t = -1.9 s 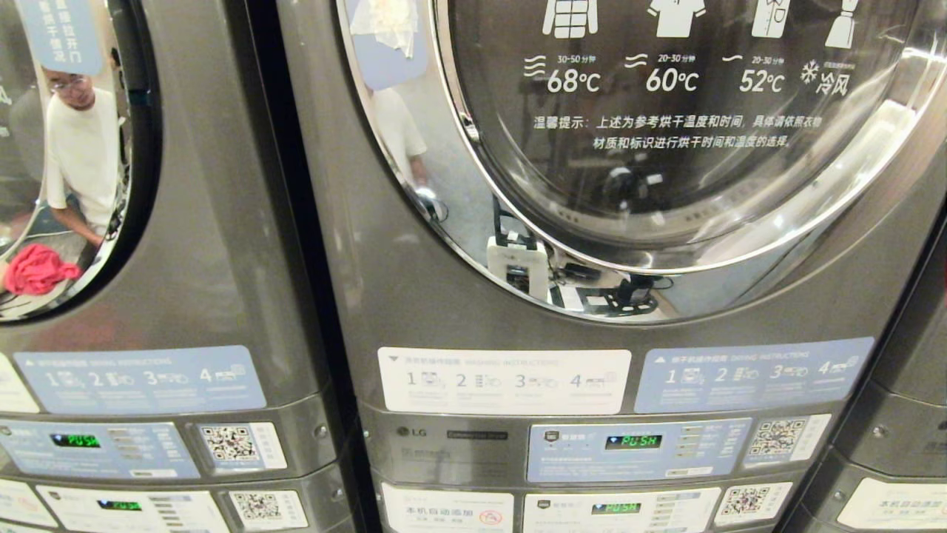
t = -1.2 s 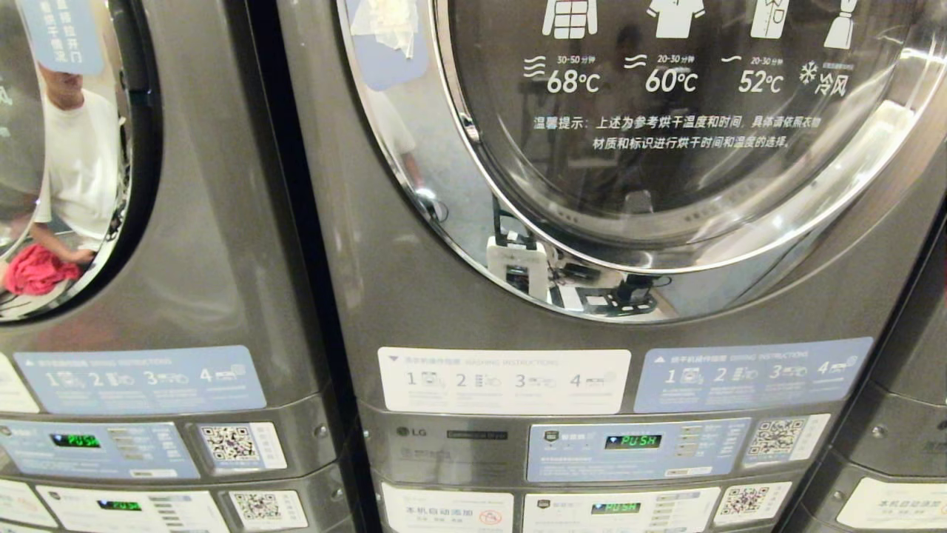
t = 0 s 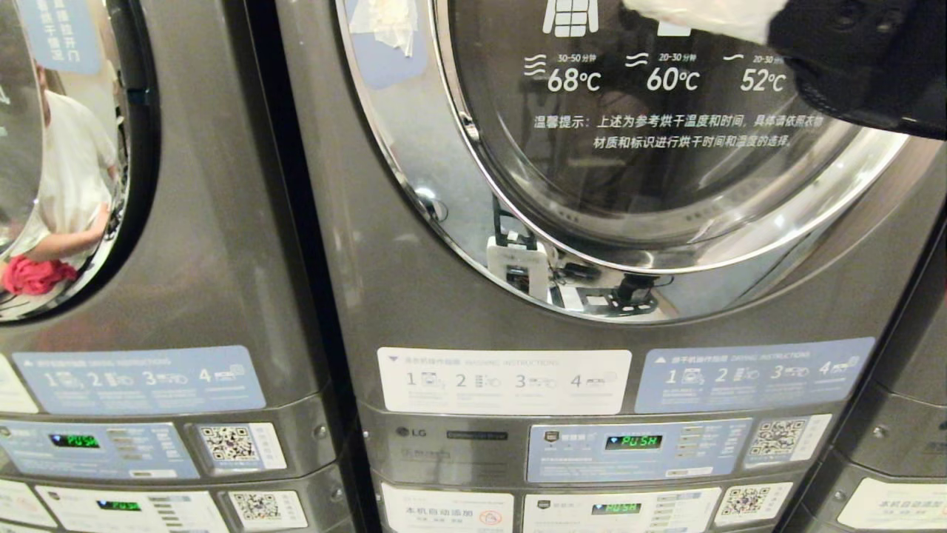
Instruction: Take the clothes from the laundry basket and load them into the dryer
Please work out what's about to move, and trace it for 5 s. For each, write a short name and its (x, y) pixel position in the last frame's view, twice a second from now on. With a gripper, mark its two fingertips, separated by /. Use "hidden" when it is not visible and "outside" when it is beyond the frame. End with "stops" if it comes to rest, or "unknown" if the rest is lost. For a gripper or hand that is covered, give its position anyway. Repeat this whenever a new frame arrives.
round glass dryer door: (673, 52) (673, 52) (673, 52) (673, 52) (672, 52) (674, 51) (688, 50) (706, 52) (731, 61) (747, 67) (746, 67)
robot's right gripper: outside (475, 32)/(541, 30) (401, 53)/(485, 47) (375, 68)/(466, 60) (354, 84)/(448, 72) (313, 97)/(416, 78) (353, 163)/(438, 112) (462, 213)/(493, 122) (751, 367)/(583, 149) outside/(683, 140) outside

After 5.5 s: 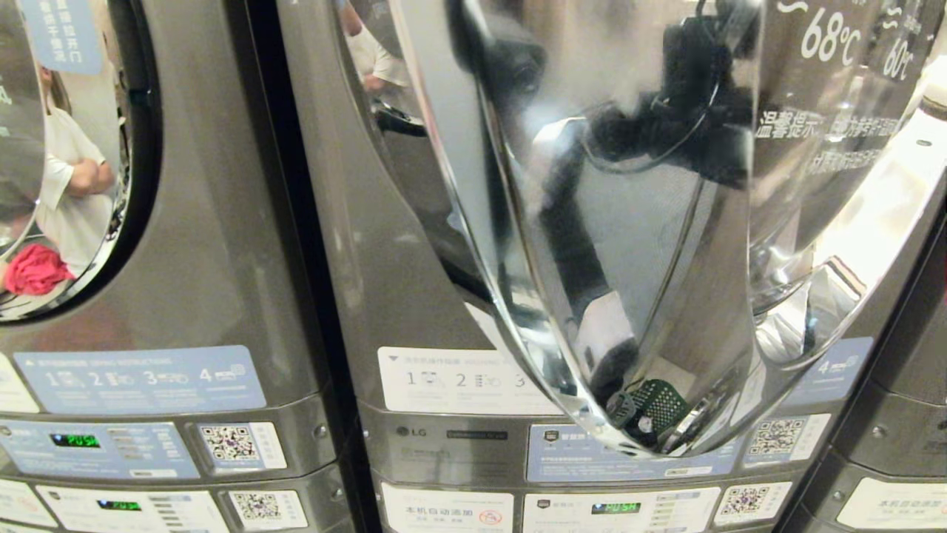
round glass dryer door: (744, 67) (744, 67) (744, 67) (744, 67) (744, 67) (740, 66) (721, 65) (702, 63) (686, 62) (676, 62) (667, 62)

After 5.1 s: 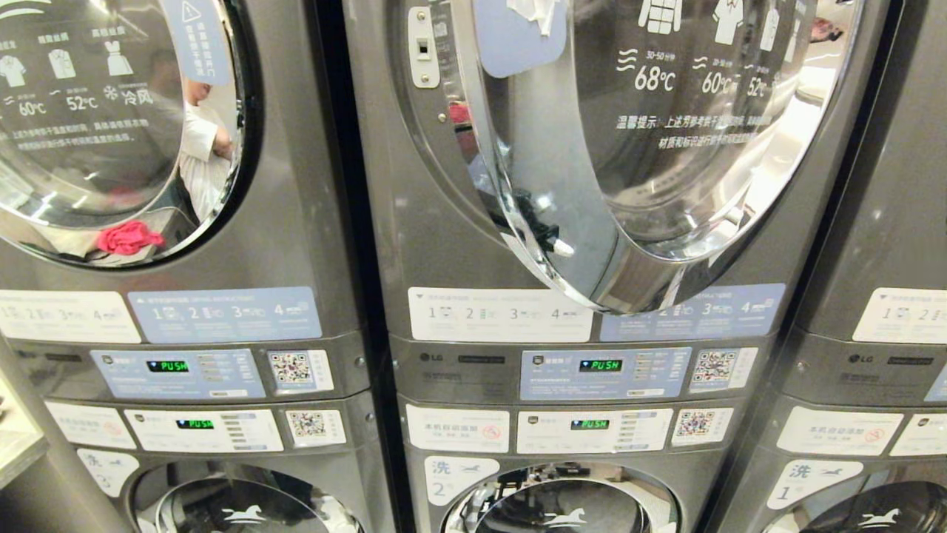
round glass dryer door: (666, 62) (557, 60) (450, 57) (343, 54) (308, 53) (308, 53) (308, 52) (308, 52) (308, 51) (310, 48) (315, 44)
robot's left gripper: outside outside outside outside outside outside (37, 263)/(40, 262) (122, 218)/(125, 217) (138, 219)/(140, 219) (136, 250)/(138, 250) (120, 250)/(122, 251)

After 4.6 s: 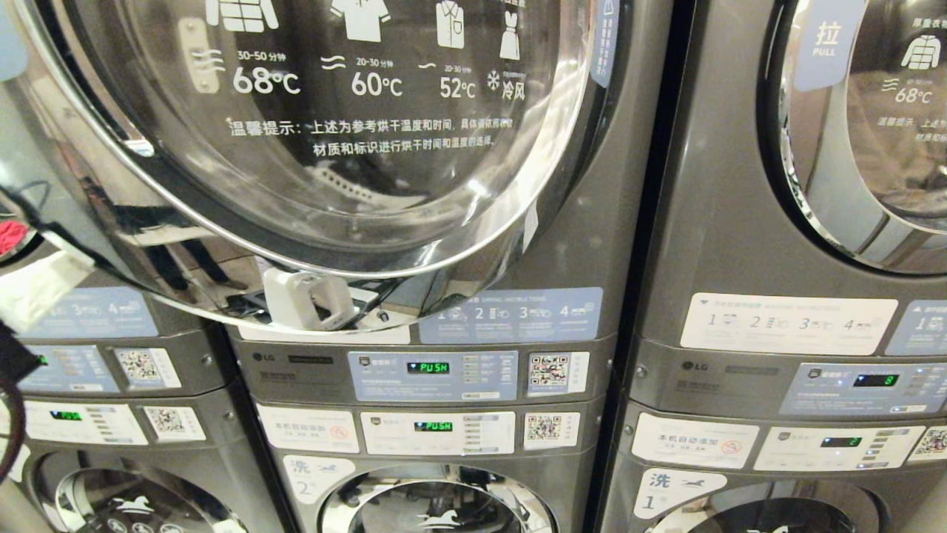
round glass dryer door: (311, 47) (317, 45) (324, 48) (335, 53) (348, 58) (371, 73) (396, 88) (418, 104) (424, 104) (465, 104) (658, 97)
robot's left gripper: (132, 254)/(134, 254) (120, 250)/(122, 251) (122, 253)/(124, 254) (148, 305)/(151, 307) (141, 319)/(145, 320) (165, 321)/(168, 323) (167, 321)/(169, 323) (190, 255)/(192, 257) (299, 184)/(300, 185) (377, 191)/(379, 193) (582, 293)/(587, 301)

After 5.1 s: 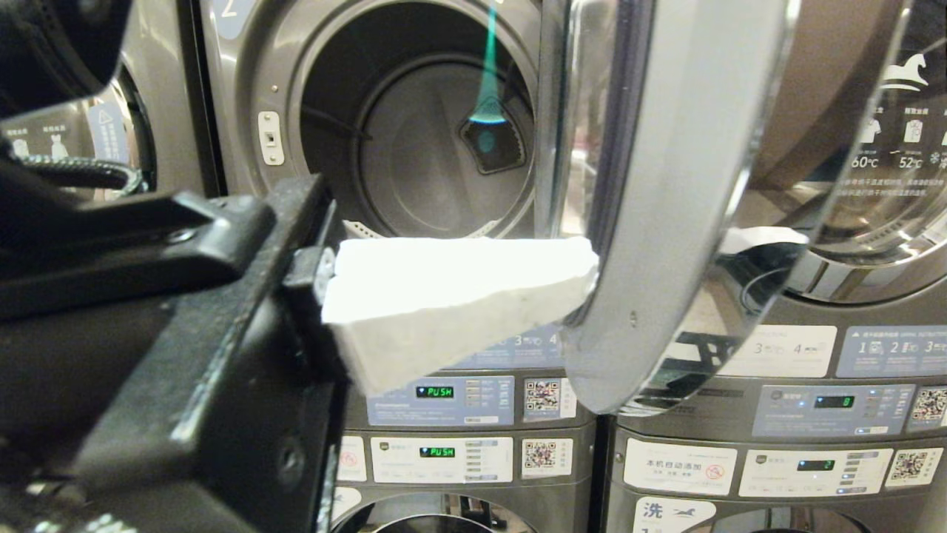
round glass dryer door: (688, 96) (793, 97) (821, 101) (821, 103) (821, 106) (819, 109) (816, 111) (813, 113) (804, 117) (795, 120) (791, 121)
robot's left gripper: (609, 287)/(614, 295) (758, 176)/(765, 180) (874, 162)/(881, 166) (810, 74)/(817, 76) (458, 93)/(460, 94) (246, 300)/(248, 301) (123, 466)/(127, 467) (79, 529)/(82, 530) outside outside outside
robot's right gripper: outside outside outside outside outside outside outside outside (935, 214)/(939, 214) (894, 219)/(898, 219) (898, 363)/(901, 363)

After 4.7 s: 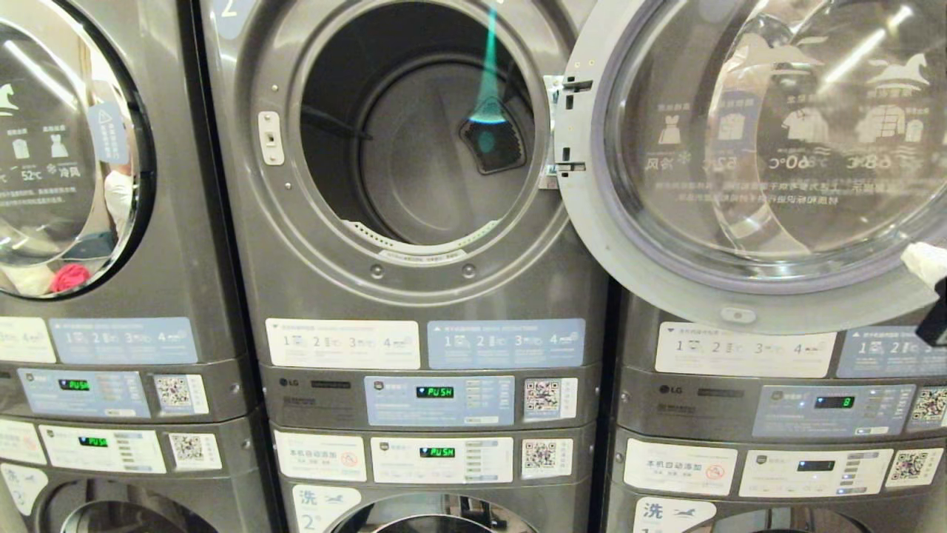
round glass dryer door: (792, 121) (790, 121) (789, 121) (789, 121) (789, 121) (790, 114) (791, 109) (793, 101) (794, 92) (797, 79) (800, 61)
robot's right gripper: (909, 251)/(913, 251) (889, 465)/(893, 464) outside outside stops

